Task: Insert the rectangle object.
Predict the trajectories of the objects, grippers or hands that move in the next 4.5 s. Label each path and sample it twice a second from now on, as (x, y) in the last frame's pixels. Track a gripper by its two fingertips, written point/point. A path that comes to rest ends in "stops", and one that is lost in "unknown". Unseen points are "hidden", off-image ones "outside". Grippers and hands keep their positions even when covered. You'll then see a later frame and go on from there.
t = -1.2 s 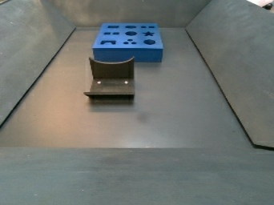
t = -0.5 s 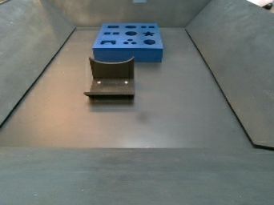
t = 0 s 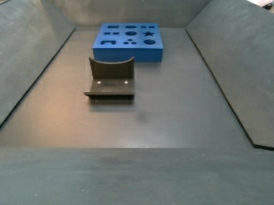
light blue rectangular peg: hidden hidden hidden hidden (121, 3) (116, 5) (109, 8) (110, 11) (111, 17) (112, 21)
robot gripper: outside outside outside outside outside outside (103, 3)/(116, 4) (103, 8)/(117, 9) (104, 15)/(118, 15) (105, 21)/(118, 21)

